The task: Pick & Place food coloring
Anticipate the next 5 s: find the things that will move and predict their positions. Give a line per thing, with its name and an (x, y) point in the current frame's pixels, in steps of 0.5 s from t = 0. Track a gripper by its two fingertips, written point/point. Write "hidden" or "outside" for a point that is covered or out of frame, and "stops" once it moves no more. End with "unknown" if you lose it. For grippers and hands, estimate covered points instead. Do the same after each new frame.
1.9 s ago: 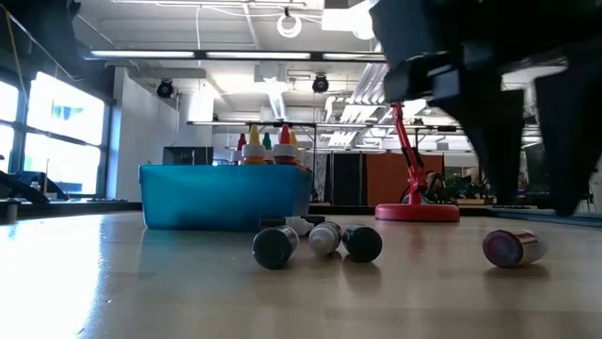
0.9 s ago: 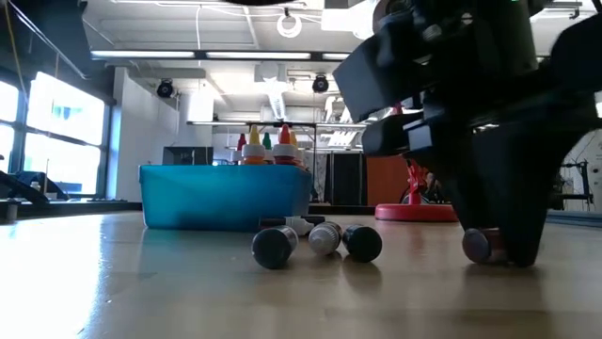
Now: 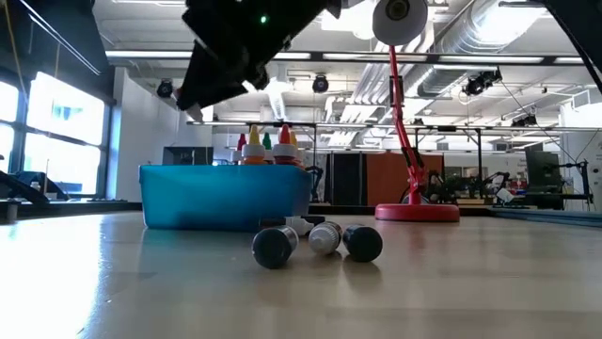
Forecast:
dark blue food coloring bottle: (276, 246) (276, 246) (276, 246) (276, 246) (276, 246) (271, 246) (247, 230) (207, 155) (167, 80) (171, 163) hidden
robot's left gripper: (110, 70)/(111, 67) (111, 72)/(115, 68) (180, 80)/(176, 57) (247, 181)/(272, 149) (258, 217)/(296, 203) (258, 223)/(298, 209) (249, 259)/(286, 254) (246, 242)/(254, 242) (187, 82)/(192, 84) (188, 162)/(193, 165) (191, 171)/(195, 174)
robot's right gripper: (181, 105)/(187, 106) (186, 83)/(195, 83) outside (408, 114)/(403, 118) (403, 122)/(397, 125) (407, 120)/(401, 124) (409, 119)/(402, 123) (410, 119)/(403, 123) (414, 121)/(406, 125) (415, 117)/(407, 123) (422, 117)/(413, 122)

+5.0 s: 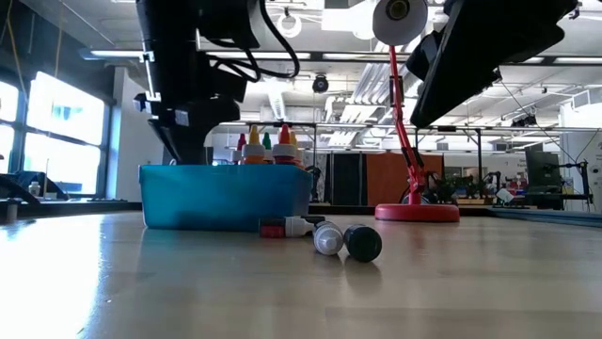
dark green food coloring bottle: (362, 243) (362, 243) (362, 243) (362, 243) (362, 243) (362, 243) (353, 225) (345, 208) (319, 183) (225, 130) hidden
black bottle with white cap: (328, 238) (328, 238) (328, 238) (328, 238) (328, 238) (328, 238) (320, 238) (311, 238) stops
robot's left gripper: (191, 171)/(195, 174) (191, 175)/(195, 178) (183, 157)/(188, 162) (201, 31)/(207, 28) outside (105, 34)/(111, 24) (110, 120)/(110, 107) (130, 181)/(134, 172) (134, 179)/(138, 168) (148, 74)/(151, 60) (140, 81)/(142, 71)
robot's right gripper: (422, 117)/(413, 122) (421, 116)/(413, 122) (394, 113)/(391, 117) (349, 108)/(348, 116) (389, 150)/(353, 152) (366, 225)/(328, 211) (372, 243)/(332, 230) (372, 287)/(340, 274) (277, 117)/(270, 122) (191, 84)/(195, 85) (185, 135)/(191, 129)

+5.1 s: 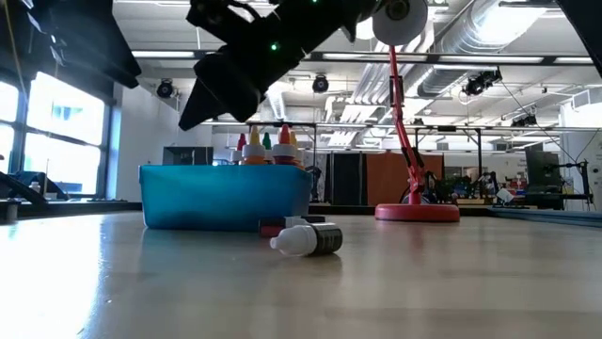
black bottle with white cap: (308, 239) (305, 239) (304, 239) (267, 235) (202, 106) hidden hidden hidden hidden hidden hidden
dark food coloring bottle: (302, 226) (302, 226) hidden (302, 226) (302, 226) (302, 226) (302, 226) (302, 226) (302, 226) (303, 226) (296, 195)
crimson bottle with white cap: (285, 227) (285, 227) (285, 227) hidden (285, 227) (285, 227) (285, 227) (284, 227) (280, 227) (270, 227) (249, 229)
robot's left gripper: (141, 81)/(143, 70) (125, 112)/(128, 100) (129, 113)/(130, 98) (127, 114)/(127, 98) (128, 113)/(129, 99) (133, 112)/(134, 98) (142, 120)/(141, 97) (186, 158)/(187, 146) (228, 186)/(231, 179) (236, 201)/(238, 198) (237, 200)/(240, 194)
robot's right gripper: (182, 124)/(189, 119) (257, 114)/(245, 117) (307, 256)/(283, 239) (265, 246)/(259, 242) (189, 101)/(194, 99) (202, 128)/(212, 121) (269, 116)/(272, 116) (340, 217)/(339, 207) (325, 232)/(324, 219) (306, 229)/(306, 221) (311, 229)/(310, 225)

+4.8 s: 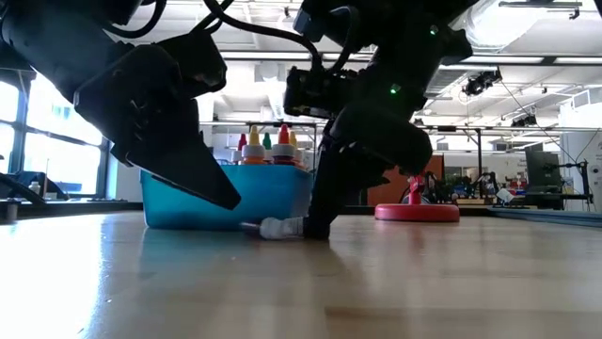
dark food coloring bottle: (304, 227) (285, 146) (266, 144) hidden hidden hidden hidden hidden hidden hidden hidden
crimson bottle with white cap: (262, 228) (229, 230) (208, 231) (208, 231) (208, 231) (207, 231) (204, 226) (211, 182) (206, 98) hidden hidden
robot's left gripper: (236, 201)/(237, 199) (233, 170)/(232, 154) (210, 170)/(203, 153) (210, 172)/(193, 165) (220, 174)/(203, 176) (219, 227)/(204, 239) (220, 230)/(211, 239) (231, 178)/(231, 179) (216, 103)/(220, 104) (219, 173)/(225, 176) (212, 125)/(217, 124)
robot's right gripper: (309, 232)/(309, 228) (286, 152)/(287, 150) (267, 142)/(269, 140) (264, 132)/(267, 128) (309, 130)/(308, 128) (310, 123)/(309, 121) (311, 123)/(310, 122) (344, 144)/(343, 140) (361, 148)/(363, 142) (338, 140)/(342, 136) (363, 118)/(362, 118)

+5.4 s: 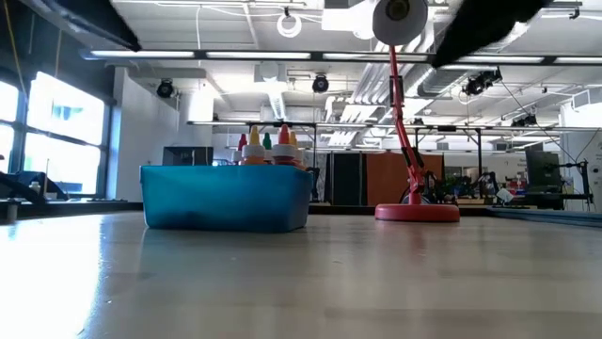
robot's left gripper: (149, 47)/(148, 42) (117, 67)/(105, 57) (113, 61)/(100, 55) (111, 66)/(96, 60) stops
robot's right gripper: (428, 56)/(426, 60) (492, 19)/(473, 35) (516, 43)/(496, 54) (492, 72)/(479, 80) stops

